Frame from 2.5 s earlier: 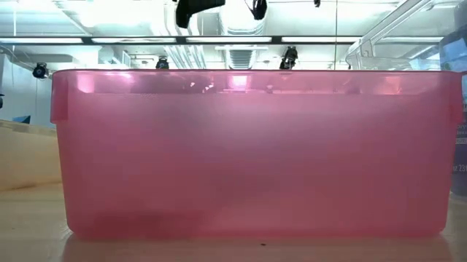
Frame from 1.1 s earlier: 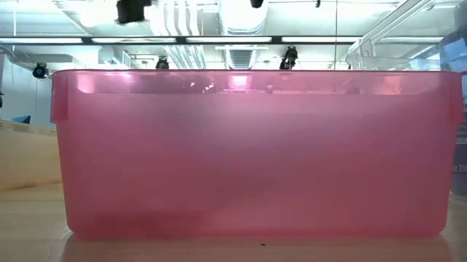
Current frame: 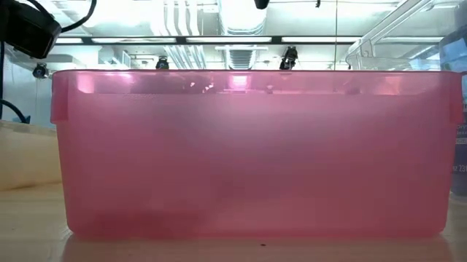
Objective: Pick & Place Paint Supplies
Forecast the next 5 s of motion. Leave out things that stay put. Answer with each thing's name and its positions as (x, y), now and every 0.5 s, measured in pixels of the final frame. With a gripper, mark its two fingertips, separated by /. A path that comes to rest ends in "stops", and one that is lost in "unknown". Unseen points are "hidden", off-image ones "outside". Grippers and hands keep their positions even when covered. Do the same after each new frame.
left gripper: outside outside (107, 0)/(110, 12) (125, 8)/(125, 23) (139, 15)/(137, 31) (141, 17)/(139, 32) (141, 17)/(139, 32) (141, 15)/(139, 31) outside outside outside
right gripper: outside outside (317, 60)/(324, 60) (328, 113)/(343, 113) (325, 143)/(344, 143) (323, 154)/(338, 154) (327, 155)/(333, 155) (327, 146)/(333, 146) outside outside outside

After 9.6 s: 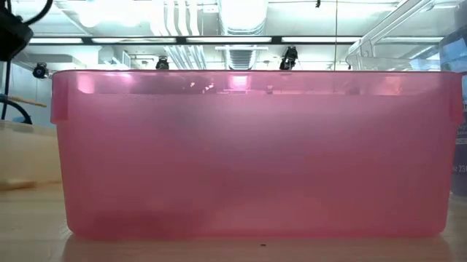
right gripper: outside outside outside outside outside (256, 76)/(271, 73) (248, 123)/(267, 123) (252, 138)/(270, 138) (256, 153)/(274, 153) (259, 155)/(269, 155) (258, 156)/(264, 156)

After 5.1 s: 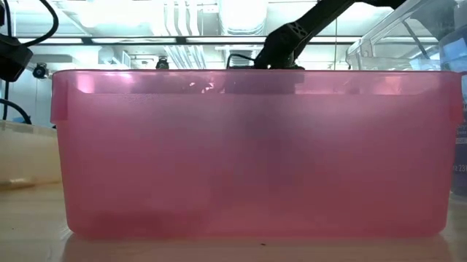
brush with black spiral bristles: hidden hidden hidden (283, 34) (275, 15) hidden hidden hidden hidden hidden hidden
right gripper: (258, 156)/(263, 156) (266, 130)/(271, 130) (274, 103)/(279, 103) (271, 46)/(275, 46) outside outside outside outside outside outside outside

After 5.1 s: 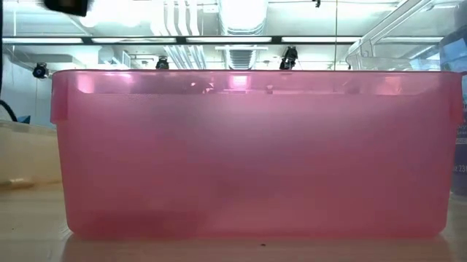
brush with black spiral bristles: hidden (40, 38) (13, 83) (13, 84) (14, 86) (12, 97) hidden hidden hidden hidden hidden
left gripper: outside (38, 7)/(42, 6) outside outside outside outside outside outside outside (117, 27)/(117, 31) (108, 47)/(103, 61)

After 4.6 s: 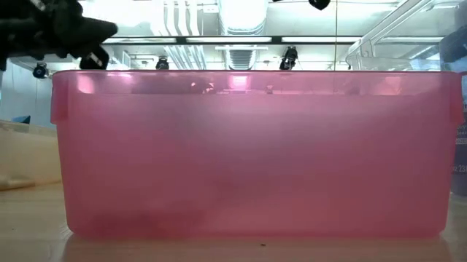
left gripper: (117, 27)/(117, 31) (106, 52)/(99, 68) (111, 61)/(105, 74) (110, 64)/(113, 70) stops
right gripper: (272, 1)/(276, 0) outside outside outside outside (390, 12)/(394, 15) (390, 48)/(398, 51) (374, 59)/(375, 65) stops

